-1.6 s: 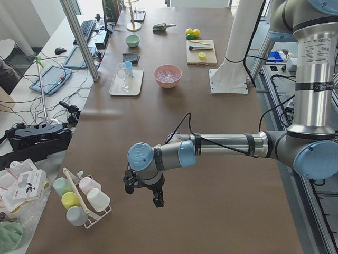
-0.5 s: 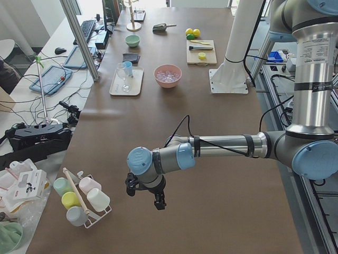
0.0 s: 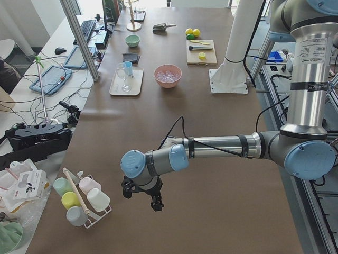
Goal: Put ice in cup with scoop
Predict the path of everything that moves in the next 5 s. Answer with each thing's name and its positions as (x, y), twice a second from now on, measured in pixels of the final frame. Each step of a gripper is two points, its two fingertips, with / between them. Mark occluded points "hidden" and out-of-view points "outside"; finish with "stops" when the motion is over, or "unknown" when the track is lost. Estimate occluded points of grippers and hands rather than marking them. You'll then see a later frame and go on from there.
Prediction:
robot's left gripper: (162, 206)/(161, 185) (159, 199)/(158, 179) (160, 194)/(160, 175) (161, 188)/(162, 169) (161, 181)/(163, 164) (162, 167)/(166, 151) (159, 144)/(167, 131) (161, 131)/(171, 120) (162, 117)/(174, 110) (165, 107)/(177, 102) (166, 98)/(179, 94)
robot's right gripper: (168, 9)/(169, 5) (169, 16)/(170, 12) (169, 22)/(171, 18) (168, 26)/(170, 22) (168, 28)/(170, 25) (170, 30)/(171, 26) (171, 31)/(172, 28) (172, 31)/(172, 29) (172, 30)/(172, 29) (172, 25)/(171, 24) (169, 22)/(168, 21)

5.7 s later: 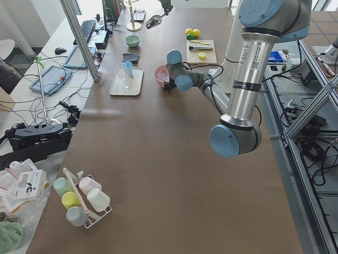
metal scoop: (155, 21) (158, 30) (161, 34) (164, 39) (168, 43) (167, 49) (167, 55) (167, 57) (168, 59) (168, 61) (168, 65)
robot's left gripper: (170, 93)/(183, 92) (174, 93)/(186, 93) (174, 94)/(186, 93) (170, 93)/(182, 93) (169, 93)/(181, 93) (169, 95)/(181, 95) (165, 92)/(177, 92) stops
robot's right gripper: (166, 19)/(165, 17) (165, 23)/(163, 23) (166, 24)/(164, 24) (169, 27)/(167, 26) (171, 29)/(169, 29) (170, 33)/(167, 33) (169, 39)/(166, 38) (169, 41)/(167, 41) (170, 43)/(168, 43) (171, 46)/(168, 46) (171, 49)/(168, 49)

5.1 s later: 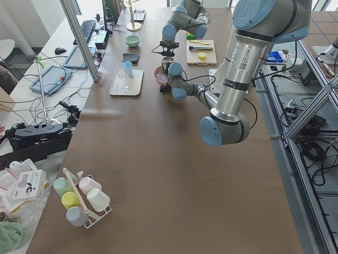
robot's right gripper: (171, 50)/(168, 50) (170, 52)/(167, 52) (170, 54)/(167, 54) (169, 56)/(167, 55) (169, 58)/(167, 57) (171, 59)/(168, 59) (170, 60)/(168, 60) (170, 61)/(168, 61) (170, 63)/(167, 63) (170, 63)/(168, 62) (170, 60)/(167, 60)

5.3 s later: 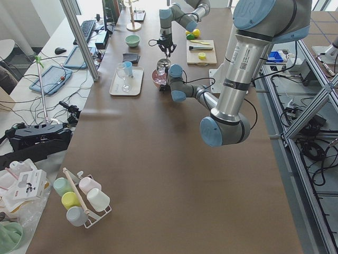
metal scoop: (164, 66) (153, 56) (142, 47) (131, 45) (132, 48) (133, 51) (135, 48) (137, 40) (142, 34) (149, 28) (157, 23)
robot's left gripper: (163, 93)/(175, 93) (161, 93)/(173, 93) (160, 95)/(173, 93) (153, 102)/(166, 98) (146, 115)/(158, 106) (144, 126)/(155, 115) (132, 143)/(141, 129) (126, 165)/(133, 147) (136, 177)/(141, 159) (143, 185)/(146, 166) (143, 184)/(146, 165)
robot's right gripper: (169, 58)/(166, 58) (163, 45)/(161, 45) (156, 38)/(154, 37) (145, 39)/(143, 37) (141, 38)/(139, 36) (143, 39)/(141, 38) (144, 38)/(142, 37) (146, 34)/(144, 33) (156, 27)/(155, 25) (165, 22)/(165, 21) (169, 25)/(169, 24)

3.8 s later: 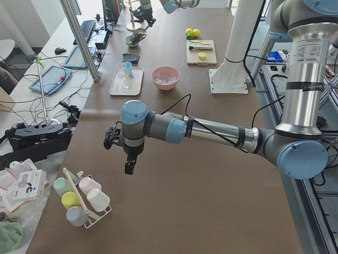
metal scoop: (138, 36) (146, 31) (154, 25) (160, 22) (161, 24) (161, 26) stops
robot's left gripper: (130, 172)/(136, 155) (141, 181)/(145, 163) (143, 185)/(146, 167) (144, 184)/(146, 165) stops
robot's right gripper: (151, 29)/(149, 28) (162, 23)/(162, 22) (168, 24)/(168, 23) (171, 26)/(171, 25) (172, 27)/(172, 26) (171, 29)/(171, 27) (171, 29)/(170, 25) (168, 24)/(168, 20) (166, 13)/(165, 9) (167, 9)/(166, 5) (168, 8)/(167, 4)

